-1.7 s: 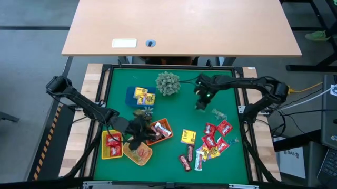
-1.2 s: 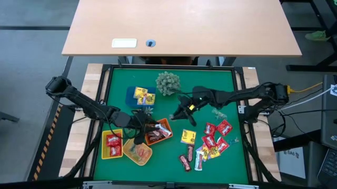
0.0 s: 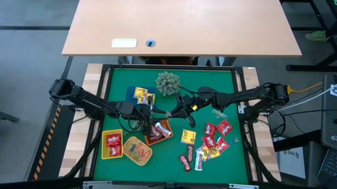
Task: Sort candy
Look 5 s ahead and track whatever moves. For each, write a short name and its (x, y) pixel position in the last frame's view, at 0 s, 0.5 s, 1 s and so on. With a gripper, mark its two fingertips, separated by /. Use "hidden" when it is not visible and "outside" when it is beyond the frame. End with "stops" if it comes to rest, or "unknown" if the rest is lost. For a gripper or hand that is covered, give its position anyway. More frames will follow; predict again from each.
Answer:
clear-wrapped candy: (168, 114) (168, 115) (168, 115) hidden hidden hidden hidden hidden (134, 153) stops
robot's left gripper: (167, 114)/(167, 118) (167, 116)/(167, 116) (164, 121)/(164, 121) (140, 153)/(140, 153) (134, 151)/(134, 151) (135, 148)/(136, 151) (137, 146)/(138, 149) (137, 146)/(138, 149) (141, 145)/(142, 148) (145, 145)/(145, 149) (150, 137)/(150, 141)
robot's right gripper: (168, 117)/(168, 116) (168, 117)/(168, 116) (172, 123)/(168, 116) (177, 128)/(174, 121) (180, 130)/(177, 123) (193, 130)/(194, 123) (211, 114)/(214, 107) (214, 115)/(218, 108) (214, 114)/(216, 110) (211, 113)/(211, 113) (184, 120)/(184, 120)

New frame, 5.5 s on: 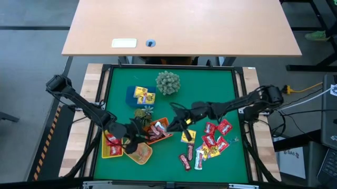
clear-wrapped candy: (166, 130) (146, 140) (138, 146) (138, 149) stops
robot's left gripper: (151, 137)/(150, 141) (141, 134)/(139, 138) (137, 134)/(135, 137) (137, 134)/(136, 137) (138, 133)/(136, 137) (138, 133)/(136, 137) (138, 133)/(136, 137) (149, 127)/(149, 132) (173, 123)/(172, 131) (194, 127)/(193, 134) (189, 129)/(189, 135)
robot's right gripper: (165, 131)/(165, 131) (146, 141)/(146, 141) (136, 148)/(136, 148) (137, 150)/(135, 142) (144, 154)/(143, 147) (147, 156)/(147, 149) (153, 150)/(152, 142) (178, 143)/(176, 133) (196, 128)/(196, 118) (208, 123)/(209, 114) (207, 123)/(208, 114)

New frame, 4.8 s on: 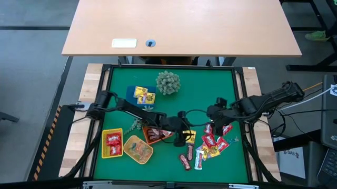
yellow candy packet: (188, 136) (188, 137) (188, 137) (188, 137) (188, 137) (188, 138) (187, 138) (186, 137) (184, 137) (179, 129) (171, 115)
robot's left gripper: (193, 127)/(193, 134) (186, 131)/(185, 138) (186, 132)/(185, 139) (186, 132)/(185, 139) (192, 133)/(191, 140) (191, 132)/(190, 139) (186, 132)/(185, 139) (181, 133)/(180, 139) (181, 135)/(181, 137) (184, 134)/(184, 134) (178, 120)/(178, 121)
robot's right gripper: (207, 123)/(209, 114) (207, 124)/(209, 114) (207, 124)/(208, 115) (207, 124)/(208, 115) (207, 124)/(208, 115) (206, 124)/(208, 115) (206, 124)/(208, 115) (206, 124)/(208, 115) (206, 124)/(208, 115) (206, 125)/(208, 116) (203, 131)/(203, 122)

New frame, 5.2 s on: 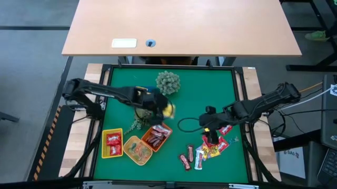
yellow candy packet: (168, 110) (148, 98) (145, 98) stops
brown candy bar: (191, 153) (191, 153) (191, 153) (191, 153) (189, 154) (187, 152) (181, 147) (166, 137) (157, 134) stops
robot's left gripper: (166, 109)/(166, 110) (143, 87)/(144, 88) (143, 86)/(144, 91) stops
robot's right gripper: (201, 134)/(201, 125) (198, 140)/(196, 131) (195, 147)/(190, 140) (194, 150)/(188, 144) (193, 152)/(187, 147) (191, 149)/(189, 147) (181, 141)/(181, 140) (162, 128)/(161, 127) (163, 129)/(160, 125) (192, 126)/(190, 120) (212, 135)/(212, 129)

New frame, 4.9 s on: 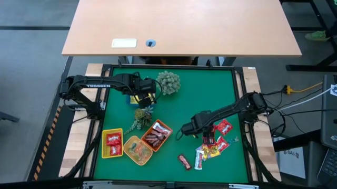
yellow candy packet: (144, 98) (137, 99) stops
red candy packet: (210, 129) (210, 129) (209, 129) (207, 129) hidden (171, 134) (168, 135) (165, 135) (165, 135) (158, 135) hidden
robot's left gripper: (144, 88)/(146, 92) (145, 87)/(147, 92) (145, 88)/(147, 92) (148, 88)/(150, 92) (152, 98)/(153, 103) (162, 116)/(161, 121) (161, 124)/(160, 129) (164, 126)/(162, 132) (163, 129)/(163, 130) (159, 131)/(159, 131) (120, 138)/(120, 138)
robot's right gripper: (211, 133)/(210, 127) (207, 134)/(207, 128) (207, 131)/(207, 125) (207, 127)/(207, 126) (199, 127)/(198, 127) (179, 136)/(179, 135) (169, 137)/(169, 136) (166, 135)/(166, 134) (166, 134)/(166, 133) (169, 137)/(166, 129) (183, 135)/(180, 127)

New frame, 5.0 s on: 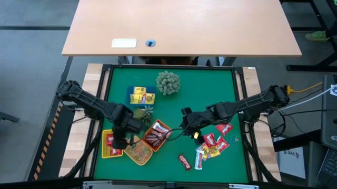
red candy packet: (224, 127) (224, 127) (224, 127) (224, 127) (224, 127) (225, 127) (223, 128) (221, 129) hidden hidden (171, 138)
robot's left gripper: (120, 138)/(120, 138) (108, 141)/(108, 141) (117, 132)/(119, 135) (145, 133)/(146, 136) (149, 130)/(149, 134) (149, 130)/(149, 134) (149, 130)/(149, 134) (151, 131)/(151, 135) (161, 127)/(161, 134) (169, 127)/(167, 134) (170, 132)/(167, 140)
robot's right gripper: (183, 135)/(180, 127) (189, 134)/(187, 126) (195, 133)/(193, 125) (216, 129)/(215, 122) (223, 133)/(223, 126) (220, 131)/(221, 125) (220, 130)/(220, 128) (210, 131)/(210, 131) (185, 137)/(185, 137) (174, 143)/(174, 143) (171, 143)/(171, 142)

